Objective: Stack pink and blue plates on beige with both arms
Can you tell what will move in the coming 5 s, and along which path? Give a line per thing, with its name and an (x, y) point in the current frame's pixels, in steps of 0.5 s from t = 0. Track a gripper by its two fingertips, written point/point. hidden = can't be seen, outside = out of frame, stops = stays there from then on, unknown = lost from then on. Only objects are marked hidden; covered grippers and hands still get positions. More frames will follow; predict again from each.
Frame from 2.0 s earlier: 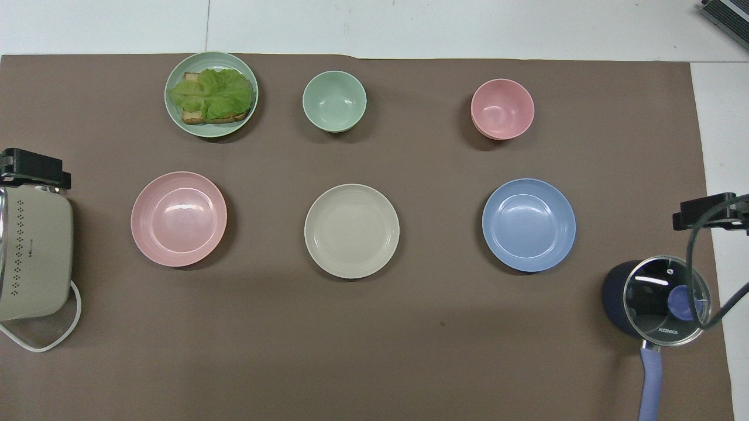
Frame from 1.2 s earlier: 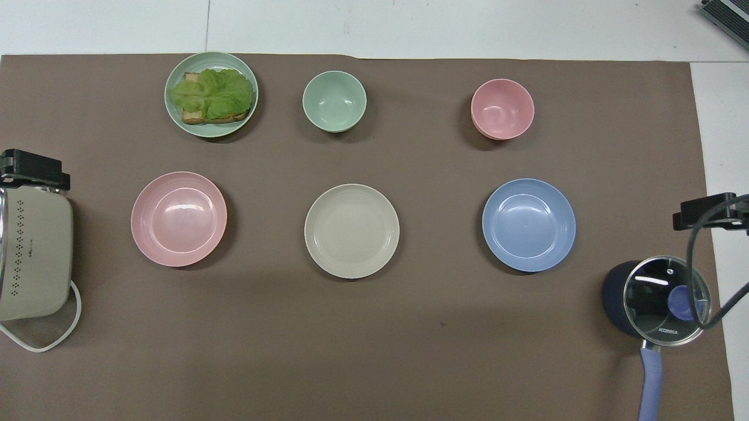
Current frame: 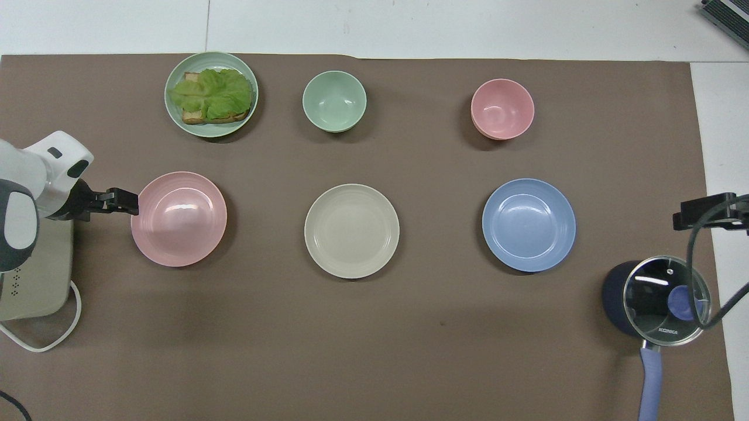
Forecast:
pink plate: (179, 219) (179, 219) (179, 219) (181, 222) (181, 223) (267, 224) (332, 229) (344, 233) (352, 234) stops
robot's left gripper: (136, 209)/(91, 215) (154, 222)/(111, 228) (147, 226)/(126, 229) (137, 227)/(134, 228) (139, 223)/(137, 223) (219, 228)/(217, 229) (281, 234)/(279, 234) (300, 237)/(299, 237) (314, 238)/(301, 240) (307, 218)/(266, 227) (204, 180)/(158, 187)
robot's right gripper: (748, 227)/(680, 222) (748, 227)/(680, 222) (748, 228)/(680, 222) (748, 228)/(680, 222) (748, 228)/(680, 222) outside/(688, 221) outside/(685, 219) outside/(685, 220) outside/(684, 220) (747, 228)/(680, 221) (698, 219)/(640, 213)

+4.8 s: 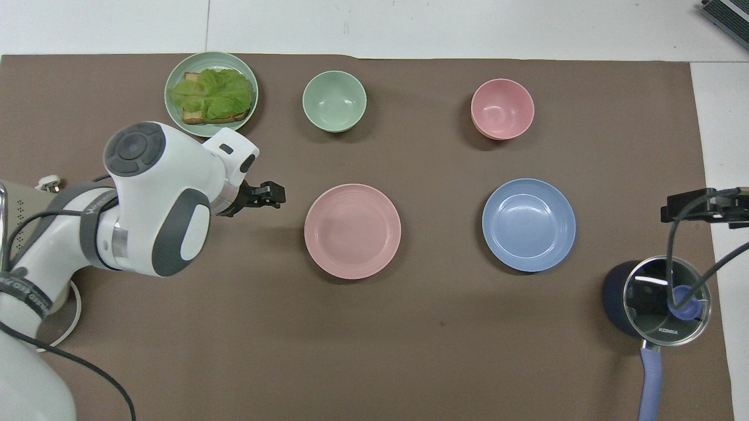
blue plate: (529, 225) (529, 225) (529, 225) (529, 225) (529, 225) (530, 220) (537, 211) (507, 217) (430, 216) (377, 219) (364, 226)
robot's left gripper: (243, 189)/(200, 197) (156, 171)/(106, 178) (119, 171)/(59, 177) (84, 173)/(18, 180) stops
robot's right gripper: (721, 220)/(659, 214) (662, 217)/(611, 211) (624, 216)/(581, 209) (596, 217)/(558, 214) (586, 220)/(558, 219) (574, 216)/(571, 216) (596, 205)/(594, 205) (541, 205)/(539, 206) (454, 208)/(452, 208) (418, 215)/(416, 216) (407, 225)/(405, 225)

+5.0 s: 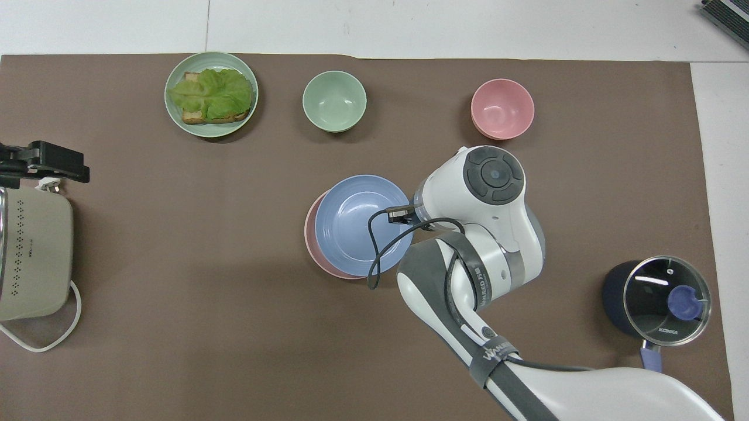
robot's right gripper: (407, 224)/(405, 224) (408, 227)/(406, 227) (411, 224)/(400, 225) (454, 195)/(411, 196) (536, 176)/(486, 175) (629, 174)/(569, 166) (698, 182)/(631, 167) (745, 206)/(675, 194) (733, 211)/(665, 201) outside/(681, 218) outside/(681, 215)

